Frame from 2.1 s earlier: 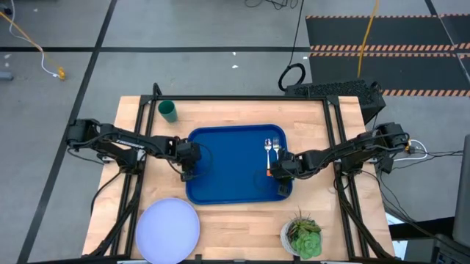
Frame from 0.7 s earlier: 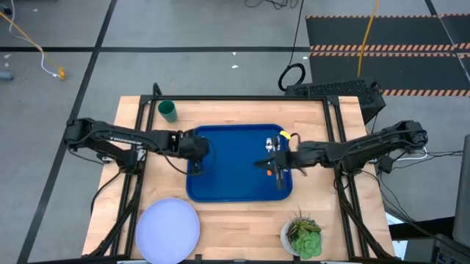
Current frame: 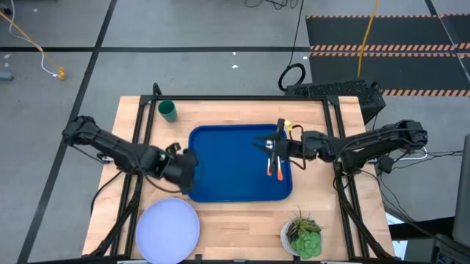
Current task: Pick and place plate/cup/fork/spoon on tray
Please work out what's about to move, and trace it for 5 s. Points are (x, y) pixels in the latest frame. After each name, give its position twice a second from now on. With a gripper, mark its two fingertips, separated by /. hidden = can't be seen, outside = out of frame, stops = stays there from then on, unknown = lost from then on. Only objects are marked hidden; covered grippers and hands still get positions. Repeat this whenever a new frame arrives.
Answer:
lavender plate: (167, 231) (167, 231) (167, 231) (174, 235) (183, 237) (209, 217) (225, 175) (233, 169) (233, 168) (238, 164) (240, 164)
robot's left gripper: (194, 165)/(195, 169) (176, 193)/(177, 197) (164, 193)/(168, 206) (161, 207)/(162, 210) (172, 213)/(172, 213) (190, 193)/(190, 193) (200, 163)/(200, 164) (211, 148)/(211, 149) (220, 142)/(220, 142) (222, 140)/(223, 141) (224, 139)/(225, 142)
robot's right gripper: (251, 143)/(252, 139) (251, 149)/(252, 142) (252, 157)/(253, 150) (252, 158)/(253, 151) (252, 155)/(253, 148) (258, 155)/(259, 148) (262, 161)/(263, 154) stops

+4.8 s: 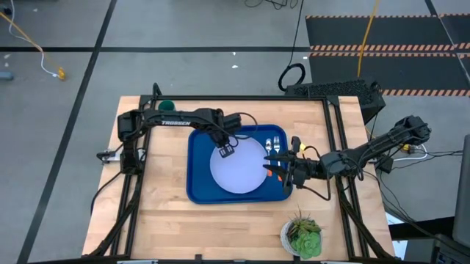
robot's left gripper: (223, 140)/(224, 142) (222, 139)/(223, 142) (221, 153)/(221, 155) (212, 163)/(212, 166) (218, 161)/(218, 163) (213, 137)/(214, 140) (190, 116)/(191, 118) (167, 109)/(172, 113) (169, 108)/(176, 114) (172, 112)/(173, 113) (180, 120)/(180, 120)
robot's right gripper: (264, 163)/(265, 157) (264, 163)/(265, 157) (264, 164)/(265, 157) (264, 164)/(265, 157) (264, 164)/(265, 157) (264, 164)/(265, 157) (264, 164)/(265, 157) (264, 162)/(265, 155) (265, 157)/(267, 150) (265, 151)/(267, 145) (265, 148)/(267, 142)

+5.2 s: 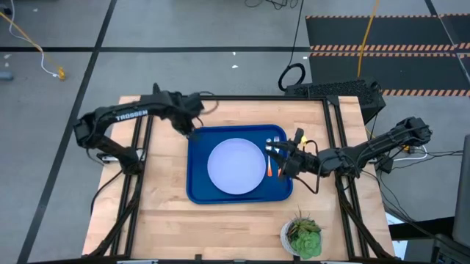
green cup: (180, 121) (193, 132) (201, 139) (201, 139) (201, 139) (201, 139) (201, 139) (201, 139) (201, 139) hidden (201, 139)
robot's left gripper: (188, 129)/(188, 130) (198, 145)/(198, 145) (203, 146)/(203, 146) (203, 146)/(204, 146) (202, 144)/(204, 147) (201, 142)/(204, 147) (201, 136)/(204, 142) (203, 129)/(206, 134) (214, 128)/(216, 135) (209, 158)/(211, 165) (197, 201)/(197, 208)
robot's right gripper: (265, 148)/(267, 142) (265, 147)/(268, 141) (265, 147)/(268, 141) (265, 147)/(268, 141) (265, 147)/(268, 141) (265, 147)/(268, 141) (265, 147)/(268, 141) (265, 148)/(267, 141) (269, 139)/(272, 133) (278, 139)/(282, 134) (278, 145)/(282, 139)

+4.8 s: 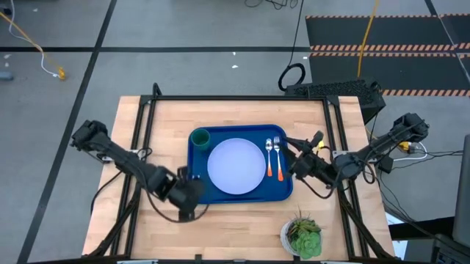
robot's left gripper: (200, 189)/(200, 197) (199, 204)/(198, 211) (197, 212)/(196, 219) (198, 210)/(197, 217) (197, 206)/(197, 213) (196, 202)/(196, 209) (193, 199)/(194, 206) (192, 203)/(192, 209) (192, 203)/(192, 210) (206, 177)/(207, 184) (227, 152)/(228, 161)
robot's right gripper: (280, 141)/(284, 136) (278, 145)/(282, 140) (278, 146)/(282, 140) (278, 146)/(282, 140) (278, 146)/(282, 140) (278, 146)/(282, 140) (278, 146)/(282, 140) (278, 146)/(282, 140) (278, 146)/(282, 140) (283, 139)/(287, 133) (267, 149)/(269, 142)

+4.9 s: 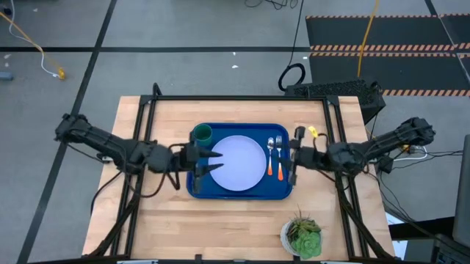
robot's left gripper: (223, 155)/(224, 164) (245, 146)/(245, 154) (229, 132)/(230, 140) (189, 120)/(190, 126) (185, 137)/(185, 137) (185, 142)/(185, 142) (181, 147)/(181, 147) (182, 151)/(182, 151) stops
robot's right gripper: (269, 153)/(271, 145) (260, 147)/(262, 141) (262, 143)/(263, 138) (281, 143)/(281, 143) (299, 141)/(299, 141) (300, 149)/(300, 149) (300, 153)/(300, 153) (299, 153)/(299, 153) (295, 154)/(295, 154) stops

